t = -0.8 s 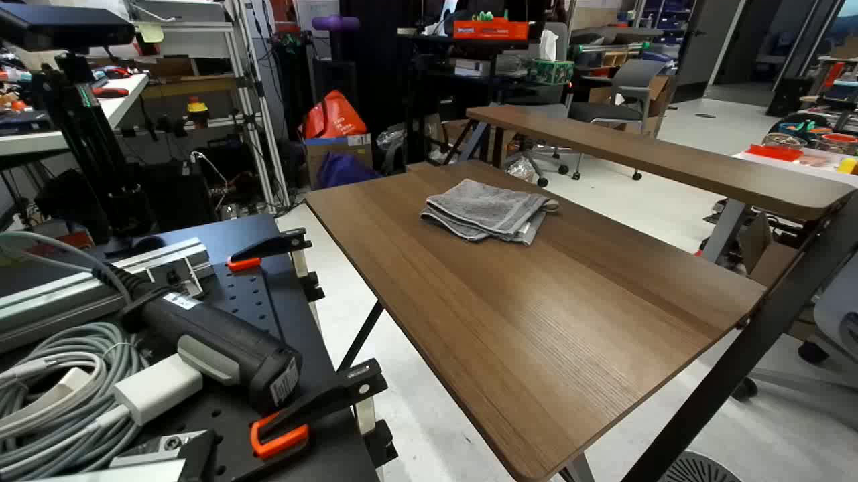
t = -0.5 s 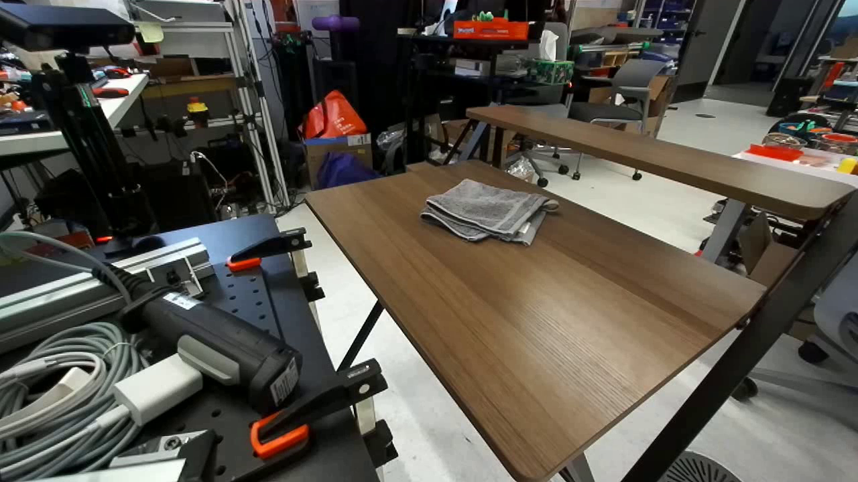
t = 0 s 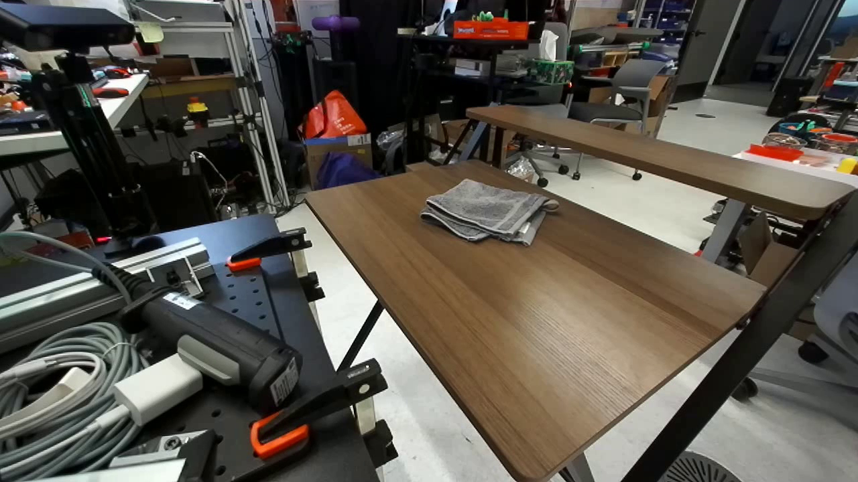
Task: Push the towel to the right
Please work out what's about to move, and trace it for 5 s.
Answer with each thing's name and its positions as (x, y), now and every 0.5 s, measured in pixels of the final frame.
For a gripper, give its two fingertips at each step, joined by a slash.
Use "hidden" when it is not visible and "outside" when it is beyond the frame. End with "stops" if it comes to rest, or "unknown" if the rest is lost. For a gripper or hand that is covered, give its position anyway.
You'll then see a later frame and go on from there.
gray folded towel: (488, 212) (488, 212) (488, 212) (488, 212) (488, 212) (488, 212) (489, 212) (492, 215) (495, 217) (514, 237) (553, 278)
black robot gripper: outside outside outside (310, 46)/(359, 40) (338, 76)/(393, 78) (389, 126)/(446, 137) (423, 159)/(473, 173) (439, 179)/(482, 195) (454, 198)/(491, 217) (476, 224)/(515, 249) (506, 257)/(557, 291)

